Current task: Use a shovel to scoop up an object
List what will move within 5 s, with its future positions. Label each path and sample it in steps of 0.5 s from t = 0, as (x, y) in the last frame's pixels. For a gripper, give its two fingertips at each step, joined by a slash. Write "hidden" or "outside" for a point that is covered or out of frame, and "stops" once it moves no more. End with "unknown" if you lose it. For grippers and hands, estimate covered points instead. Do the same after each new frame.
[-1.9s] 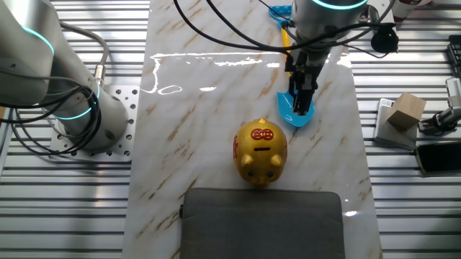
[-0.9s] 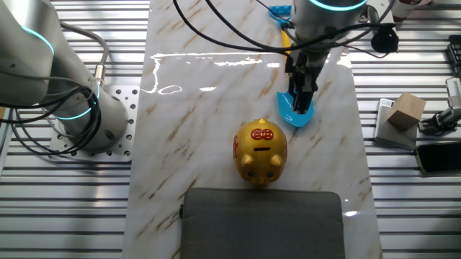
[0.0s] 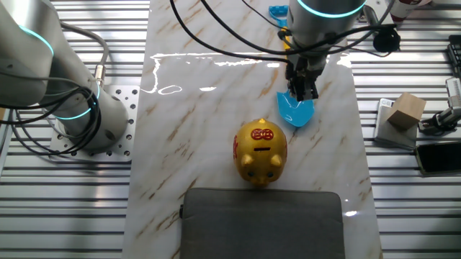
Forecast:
gripper: (294, 93)/(294, 95) (294, 94)/(294, 94) (295, 96)/(295, 96) (306, 99)/(306, 99) (322, 100)/(322, 100) (330, 95)/(330, 95) (327, 85)/(327, 85) (327, 84)/(327, 84) (327, 84)/(327, 84) (327, 81)/(327, 81) (328, 66)/(328, 66)

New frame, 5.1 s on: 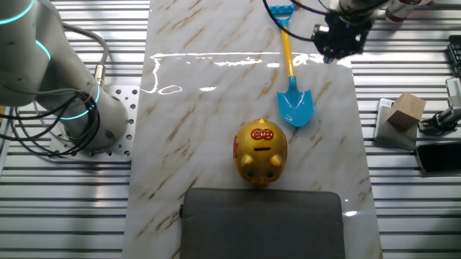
gripper: (327, 62)/(327, 62) (319, 51)/(324, 52) (311, 43)/(318, 45) (309, 41)/(316, 43) (313, 42)/(313, 42) (307, 38)/(314, 39) (303, 35)/(310, 36) (292, 36)/(302, 38) (289, 40)/(302, 42) stops

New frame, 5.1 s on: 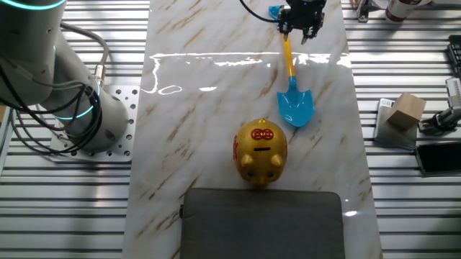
gripper: (288, 40)/(301, 42) (288, 39)/(301, 42) (288, 39)/(301, 42) (286, 40)/(299, 43) (284, 41)/(298, 42) (284, 44)/(297, 45) (280, 45)/(300, 46) (277, 47)/(297, 47) (277, 49)/(293, 50) (278, 50)/(291, 51) (283, 50)/(288, 50)

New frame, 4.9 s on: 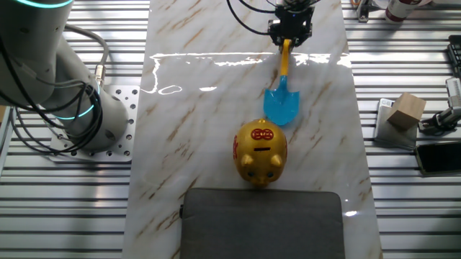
blue toy shovel with yellow shaft: (284, 71) (284, 67) (284, 65) (285, 63) (286, 62) (287, 63) (291, 63) (292, 63) (287, 56) (278, 51) (267, 47)
gripper: (283, 50)/(288, 50) (284, 45)/(289, 45) (285, 40)/(290, 41) (285, 37)/(290, 37) (286, 37)/(290, 37) (285, 37)/(291, 37) (285, 37)/(290, 37) (285, 37)/(290, 37) (279, 27)/(284, 26) (267, 23)/(272, 23) (259, 21)/(264, 21)

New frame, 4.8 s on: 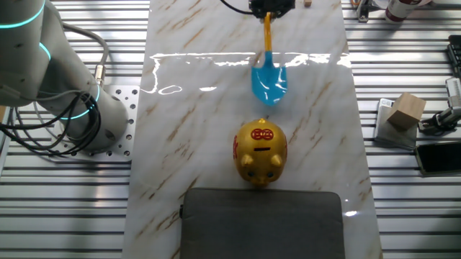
blue toy shovel with yellow shaft: (269, 47) (265, 46) (264, 46) (264, 46) (258, 45) (250, 43) (248, 42) (246, 42) (244, 42) stops
gripper: (263, 22)/(268, 22) (259, 21)/(264, 21) (259, 22)/(264, 22) (259, 21)/(264, 21) (255, 17)/(260, 17) (243, 17)/(248, 17) stops

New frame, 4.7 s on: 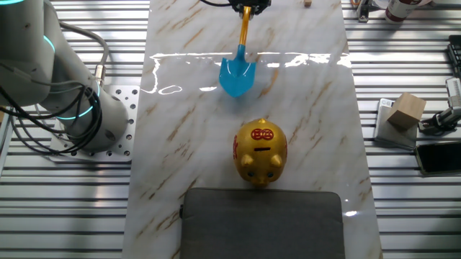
blue toy shovel with yellow shaft: (242, 41) (242, 42) (243, 42) (244, 43) (248, 45) (250, 49) (252, 54) (253, 58) (255, 61) (256, 65) (256, 66)
gripper: (243, 18)/(248, 18) (243, 18)/(248, 18) (243, 18)/(248, 19) (243, 17)/(248, 18) (244, 19)/(249, 19) (245, 23)/(250, 23) (246, 27)/(251, 27) (247, 30)/(252, 30) (249, 33)/(254, 33) (248, 37)/(253, 36) (249, 38)/(253, 38)

